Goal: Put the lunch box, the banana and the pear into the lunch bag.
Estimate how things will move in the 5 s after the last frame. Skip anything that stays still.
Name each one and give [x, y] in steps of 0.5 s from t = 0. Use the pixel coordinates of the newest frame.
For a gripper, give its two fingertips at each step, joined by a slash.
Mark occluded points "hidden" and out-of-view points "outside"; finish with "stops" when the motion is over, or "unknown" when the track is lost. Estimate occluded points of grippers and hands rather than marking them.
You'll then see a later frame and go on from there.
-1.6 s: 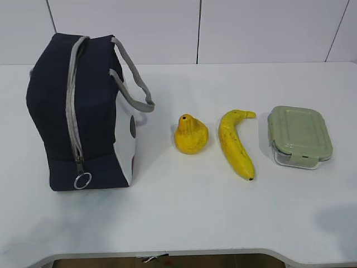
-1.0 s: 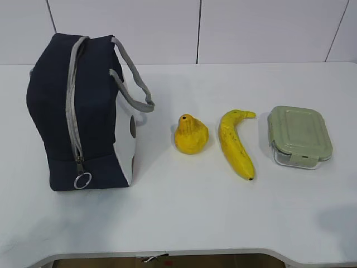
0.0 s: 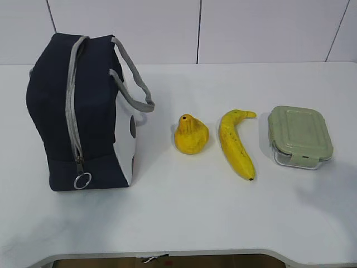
robot's right gripper: outside outside outside outside outside outside [345, 120]/outside [331, 115]/[347, 133] [321, 123]/[334, 141] [310, 119]/[322, 136] [303, 127]/[315, 144]

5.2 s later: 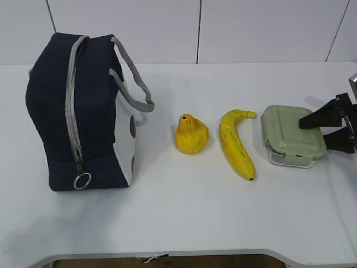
navy lunch bag: [81, 113] [81, 113] [81, 113] [81, 113] [81, 113] [81, 113] [81, 113] [81, 113] [81, 114] [81, 114] [70, 106]
lunch box with green lid: [293, 136] [292, 135] [291, 135] [291, 135] [285, 118] [277, 97] [249, 70] [194, 49] [156, 40] [142, 34] [132, 57]
robot's left gripper: outside outside outside outside outside outside outside outside [1, 59]/[19, 52] [33, 79]/[46, 72] [42, 59]/[43, 59]
robot's right gripper: [303, 126]/[314, 144] [304, 127]/[312, 140] [305, 127]/[312, 138] [305, 128]/[311, 138] [309, 124]/[316, 135] [301, 104]/[309, 115] [266, 54]/[273, 68] [208, 31]/[213, 49] [166, 31]/[173, 51] [163, 16]/[169, 37] [134, 7]/[143, 28]

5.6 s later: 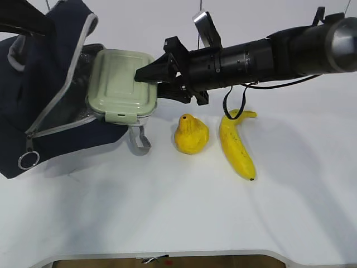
navy lunch bag: [55, 96] [88, 100] [98, 111] [99, 112] [100, 113] [98, 112] stops
lunch box with green lid: [122, 87] [115, 70] [118, 107] [118, 112] [117, 116] [114, 119] [112, 122] stops
yellow pear: [191, 135] [192, 136] [192, 136] [195, 142] [196, 145] stops
robot's left gripper: [48, 31]/[49, 31] [90, 36]/[91, 35] [104, 53]/[104, 52] [106, 58]/[107, 58] [105, 59]/[106, 58] [104, 61]/[105, 60] [97, 59]/[98, 59] stops
robot's right gripper: [139, 77]/[149, 90] [122, 55]/[133, 68] [129, 96]/[140, 106] [131, 107]/[141, 117] [131, 109]/[143, 120] [130, 106]/[141, 120] [158, 93]/[171, 103] [212, 114]/[231, 114] [218, 110]/[243, 111] [217, 128]/[241, 128] [219, 145]/[240, 145]

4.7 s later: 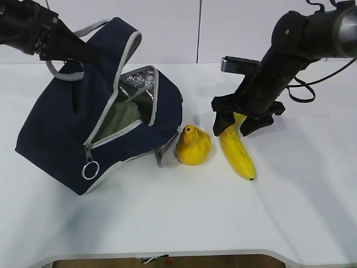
navy lunch bag: [95, 112] [95, 112] [95, 112] [99, 108] [100, 107] [100, 108] [99, 108] [98, 108] [94, 108] [89, 108] [87, 109]
yellow banana: [234, 143] [236, 146] [232, 115] [183, 86] [145, 88] [132, 87] [119, 92] [110, 101] [102, 102] [97, 101] [96, 100]
robot's left gripper: [95, 59]/[95, 59] [95, 59]/[95, 59] [95, 59]/[95, 59] [100, 44]/[101, 44] [100, 39]/[101, 38] [101, 40]/[101, 40] [100, 40]/[101, 39] [101, 40]/[101, 39] [80, 41]/[81, 40] [71, 49]/[71, 48] [68, 53]/[68, 53]
robot's right gripper: [217, 132]/[241, 132] [221, 146]/[238, 146] [219, 117]/[230, 118] [172, 75]/[184, 79] [120, 87]/[133, 89] [114, 82]/[126, 85] [97, 75]/[109, 80] [91, 73]/[117, 83] [116, 63]/[140, 65] [175, 84]/[199, 76] [188, 110]/[210, 99]

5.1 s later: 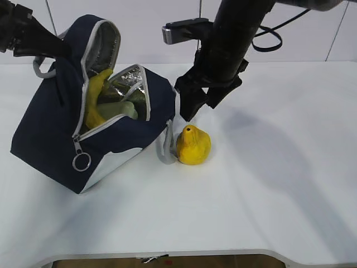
yellow pear: [193, 146] [193, 146] [193, 145] [197, 133] [194, 106] [158, 83] [127, 92] [146, 110] stops
robot's left gripper: [67, 54]/[68, 53] [66, 57]/[67, 56] [66, 57]/[67, 56] [66, 57]/[67, 57] [65, 58]/[66, 58] [65, 58]/[66, 58] [65, 59]/[66, 58] [65, 61]/[65, 60] [64, 63]/[64, 63] [64, 64]/[64, 63] [63, 66]/[63, 66]
robot's right gripper: [186, 116]/[208, 105] [179, 132]/[201, 120] [183, 141]/[200, 130] [188, 134]/[198, 128] [217, 82]/[228, 74] [139, 59]/[152, 59] [122, 79]/[137, 79] [119, 71]/[144, 69] [171, 74]/[195, 65] [171, 89]/[192, 82] [169, 102]/[189, 96]

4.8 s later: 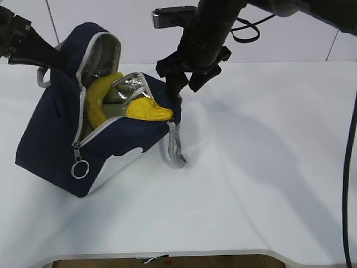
navy lunch bag: [89, 114] [91, 114] [113, 100] [160, 92] [185, 89] [186, 102] stops
lunch box with green lid: [107, 126] [108, 125] [120, 119] hidden [185, 112] [183, 124] stops
yellow banana: [98, 103] [98, 102] [110, 95] [154, 102] [175, 116] hidden hidden hidden [173, 123] stops
yellow pear: [147, 111] [147, 110] [146, 93] hidden hidden hidden hidden hidden hidden hidden hidden
robot's left gripper: [63, 65]/[64, 65] [62, 66]/[63, 66] [73, 66]/[73, 65] [123, 48]/[124, 47] [151, 50]/[152, 49] [157, 67]/[158, 66] [154, 75]/[163, 61] [146, 56]/[154, 39] [108, 55]/[120, 47] [52, 34]/[70, 33] [40, 6]/[58, 4]
robot's right gripper: [171, 96]/[192, 89] [166, 110]/[180, 107] [178, 77]/[180, 77] [215, 47]/[217, 47] [234, 44]/[236, 43] [219, 60]/[227, 57] [202, 65]/[225, 58] [204, 47]/[228, 40] [198, 16]/[224, 14] outside [289, 28]/[320, 5]

